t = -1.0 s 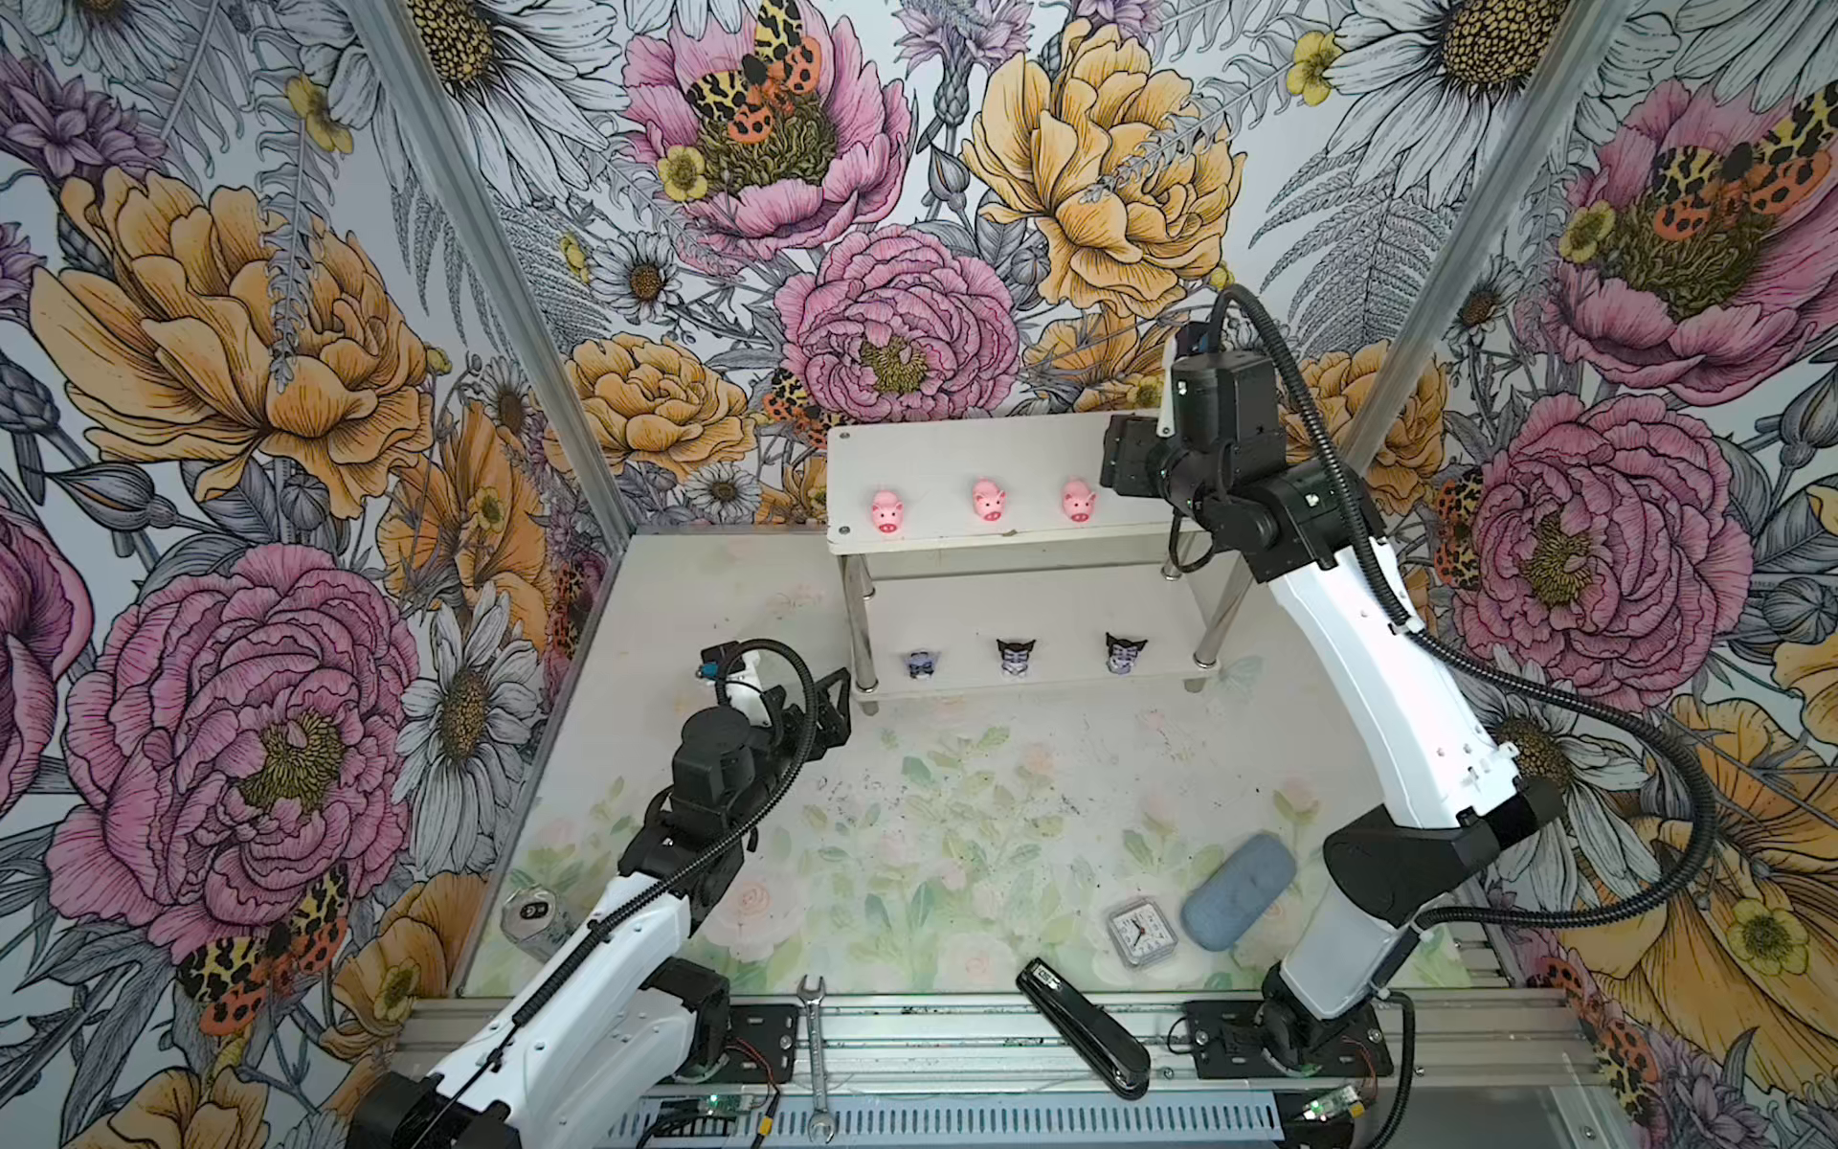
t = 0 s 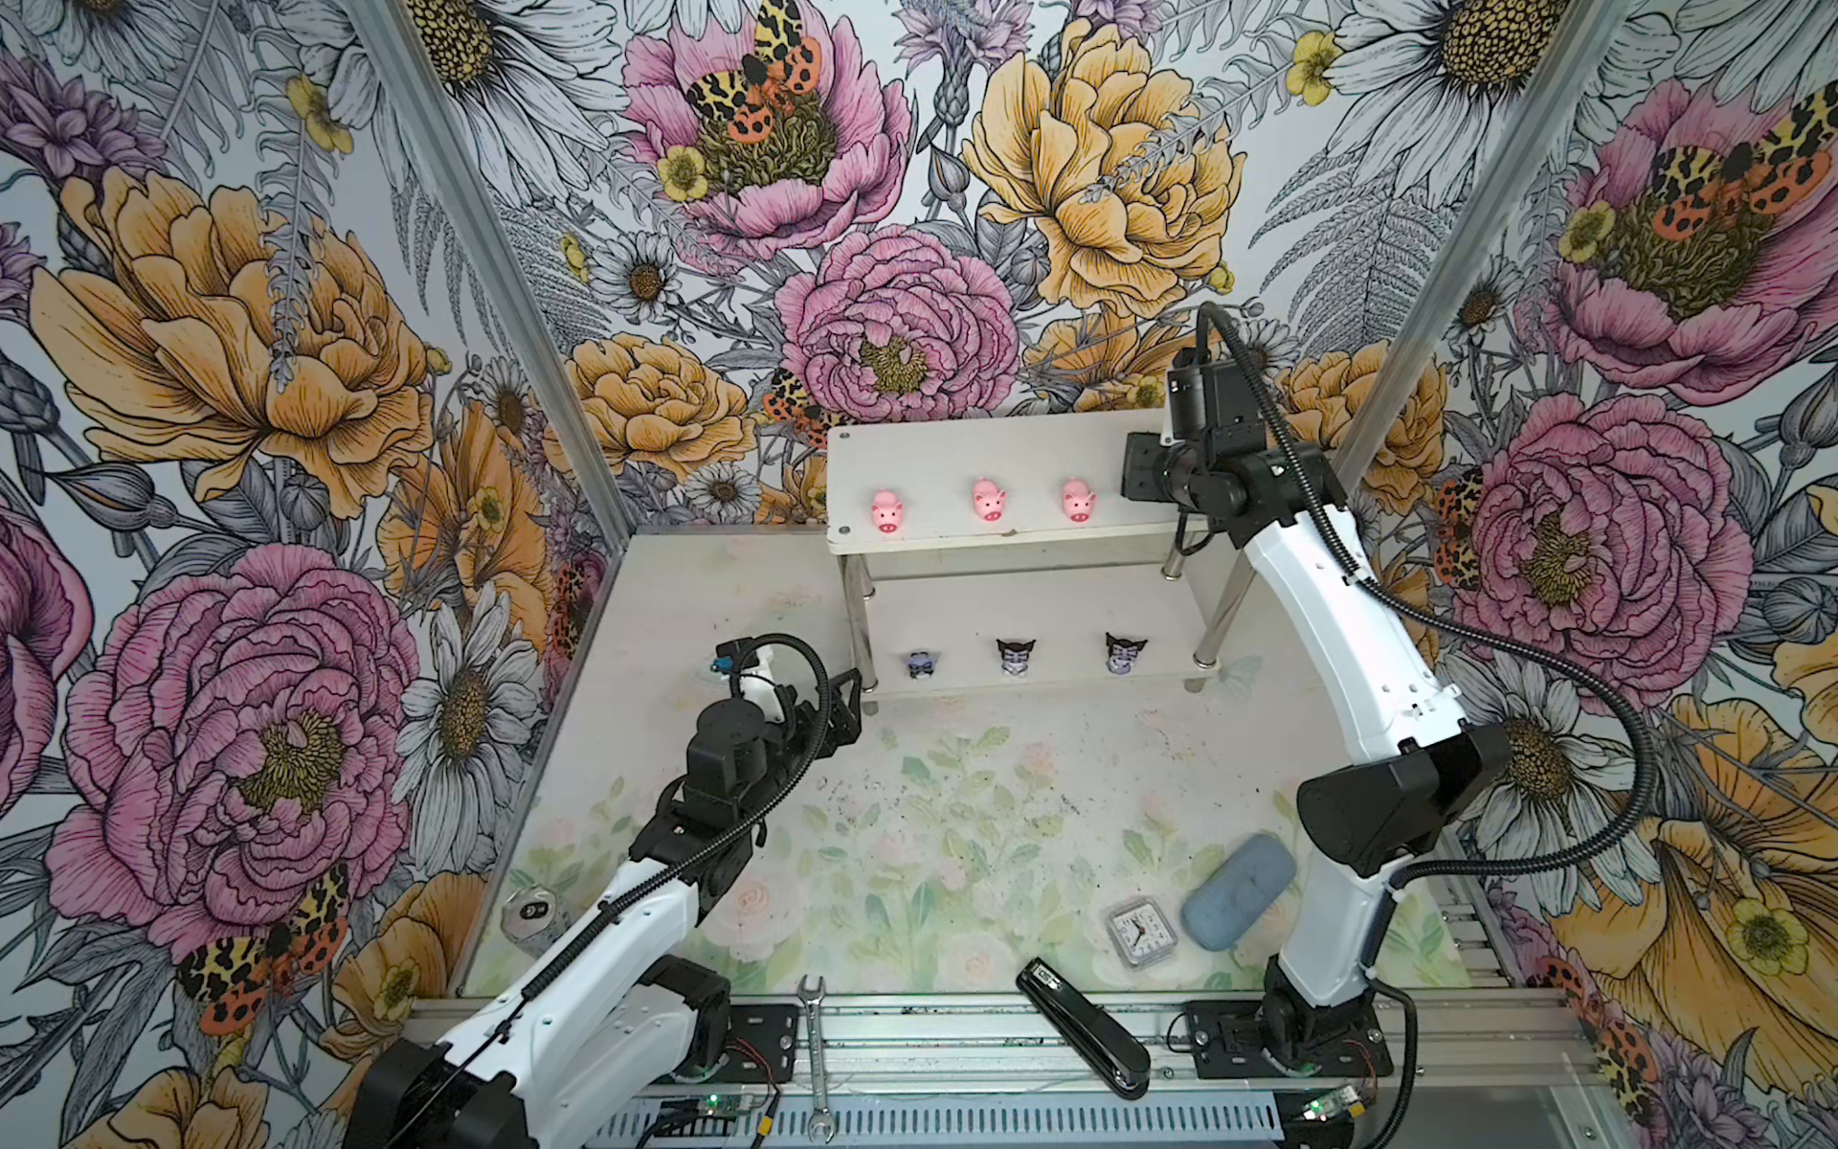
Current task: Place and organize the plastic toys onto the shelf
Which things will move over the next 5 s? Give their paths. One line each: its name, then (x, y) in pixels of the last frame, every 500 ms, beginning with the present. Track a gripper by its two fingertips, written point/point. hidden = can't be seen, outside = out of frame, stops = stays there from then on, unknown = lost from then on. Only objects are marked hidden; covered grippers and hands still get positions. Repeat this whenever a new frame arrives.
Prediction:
robot's right gripper: (1129, 460)/(1176, 463) (1138, 462)/(1167, 463) (1151, 479)/(1176, 481) (1149, 488)/(1176, 490) (1143, 490)/(1194, 493) (1144, 494)/(1197, 497) (1215, 436)/(1279, 445) (1207, 448)/(1265, 456) (1208, 450)/(1237, 454) (1224, 472)/(1248, 475) (1221, 484)/(1248, 487)

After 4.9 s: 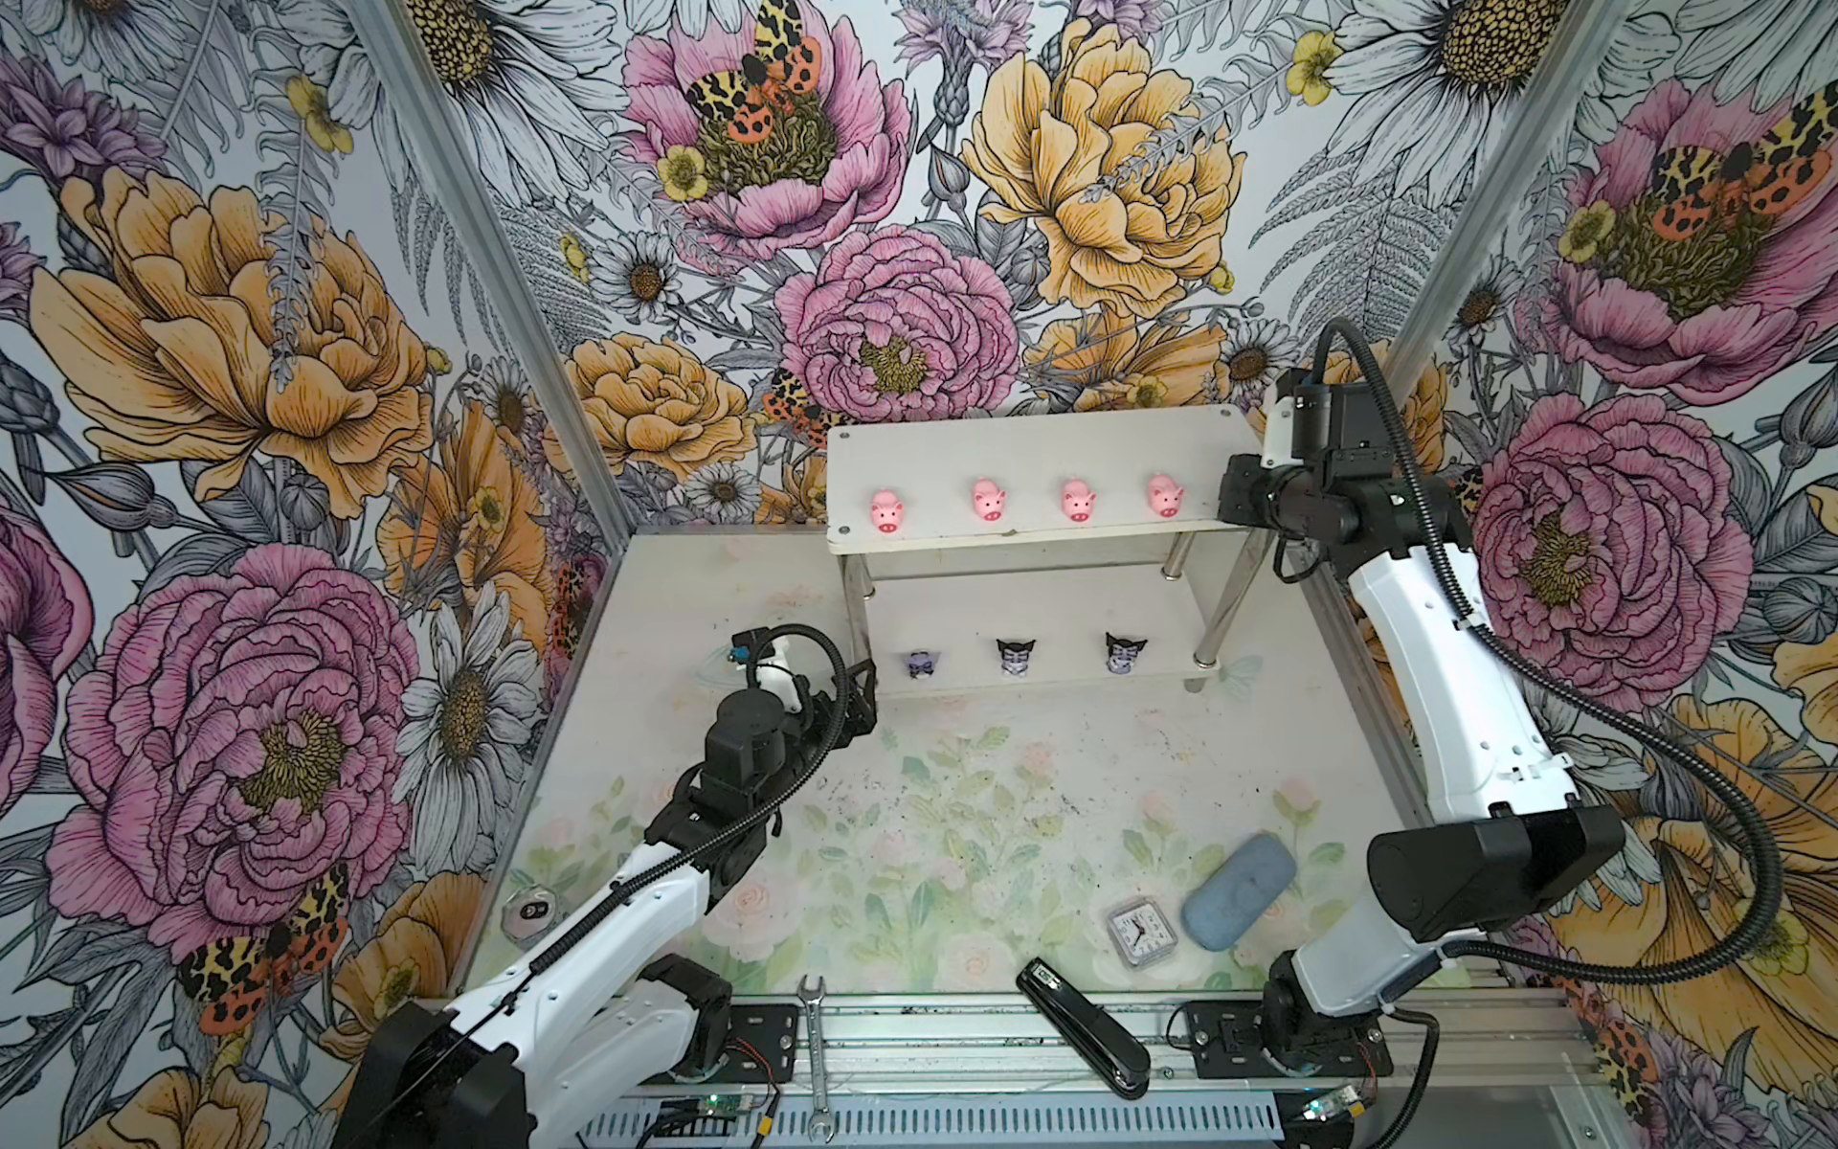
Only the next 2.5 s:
robot's left gripper: (809, 679)/(872, 665) (808, 680)/(872, 666) (773, 674)/(843, 660) (696, 683)/(775, 661) (678, 686)/(753, 668) (663, 688)/(736, 671)
robot's right gripper: (1224, 484)/(1248, 487) (1204, 478)/(1262, 485) (1240, 475)/(1330, 489) (1251, 650)/(1339, 672) (1232, 707)/(1314, 720) (1218, 679)/(1292, 693)

